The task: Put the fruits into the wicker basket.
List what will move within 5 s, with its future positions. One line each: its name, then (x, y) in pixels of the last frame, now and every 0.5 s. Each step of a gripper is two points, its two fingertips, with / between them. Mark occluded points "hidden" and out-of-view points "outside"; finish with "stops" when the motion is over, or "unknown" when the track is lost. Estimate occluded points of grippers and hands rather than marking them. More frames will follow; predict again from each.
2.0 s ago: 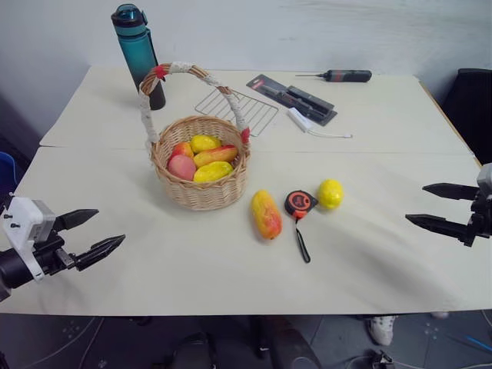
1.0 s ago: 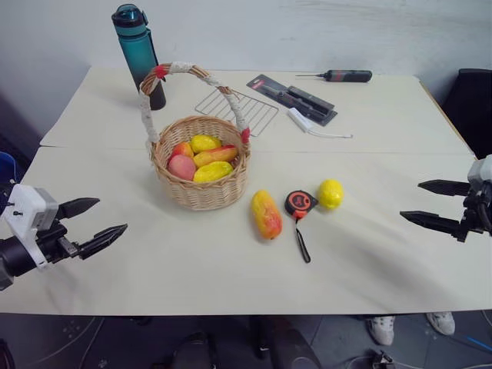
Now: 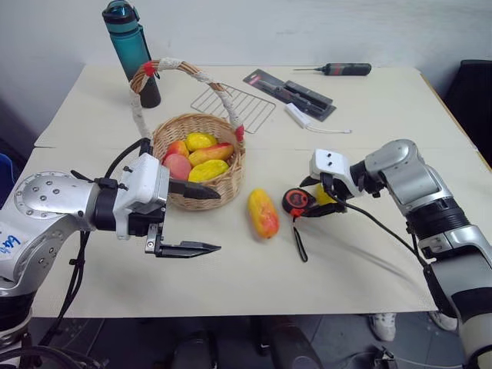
orange and black tape measure: (298, 202) (290, 199) (283, 197) (275, 192) (418, 186) (416, 234) (416, 237) hidden (416, 237) hidden (416, 237)
yellow-red mango: (263, 213) (258, 213) (253, 212) (248, 212) (268, 214) (259, 212) (259, 212) (259, 212) (255, 214) (235, 184) (191, 136)
yellow lemon: (327, 192) hidden hidden hidden (329, 188) (324, 187) (324, 187) (324, 187) (324, 187) (317, 188) hidden
wicker basket: (194, 153) (187, 154) (180, 156) (179, 156) (194, 154) (191, 154) (191, 154) (191, 154) (189, 154) (181, 156) (183, 152)
left gripper: (221, 196)/(221, 247) (221, 193)/(223, 243) (222, 190)/(224, 240) (224, 185)/(228, 236) (244, 182)/(246, 234) (248, 180)/(249, 232) (213, 178)/(220, 227) (208, 176)/(214, 226) (204, 175)/(212, 225) (159, 164)/(177, 208) (141, 160)/(165, 204)
right gripper: (299, 185)/(298, 214) (289, 185)/(287, 211) (279, 185)/(275, 207) (273, 180)/(268, 203) (423, 181)/(407, 199) (432, 228)/(401, 243) (389, 170)/(371, 198) (285, 212)/(269, 222) (261, 213)/(248, 217) (239, 178)/(228, 193) (196, 131)/(180, 147)

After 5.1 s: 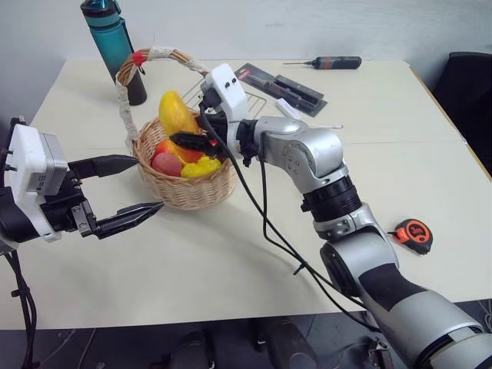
orange and black tape measure: (416, 237) hidden (416, 237) (416, 237) (416, 237) (416, 237) (416, 237) hidden (406, 231) (408, 232) (413, 235)
yellow-red mango: (181, 126) (200, 142) (186, 145) (184, 145) (183, 146) (182, 146) (181, 146) (184, 147) (174, 148) (218, 143) (294, 133)
yellow lemon: hidden (324, 187) (324, 187) (324, 187) (282, 173) (230, 158) (200, 153) (211, 168) (201, 169) (244, 166) (316, 160)
wicker basket: (184, 151) (191, 152) (191, 152) (191, 152) (189, 152) (188, 153) (187, 153) (187, 153) (176, 155) (223, 150) (303, 141)
left gripper: (140, 160)/(164, 204) (182, 153)/(198, 201) (207, 157)/(216, 204) (218, 155)/(227, 204) (200, 154)/(213, 202) (173, 154)/(192, 199) (148, 150)/(173, 194) (151, 143)/(174, 187) (162, 142)/(183, 187) (171, 145)/(190, 189) (184, 146)/(200, 189)
right gripper: (187, 121)/(169, 138) (230, 151)/(216, 178) (388, 190)/(366, 203) (351, 181)/(328, 181) (295, 169)/(275, 173) (238, 153)/(218, 165) (209, 142)/(190, 161) (241, 133)/(223, 157) (240, 119)/(219, 133) (281, 118)/(263, 126) (368, 113)/(352, 119)

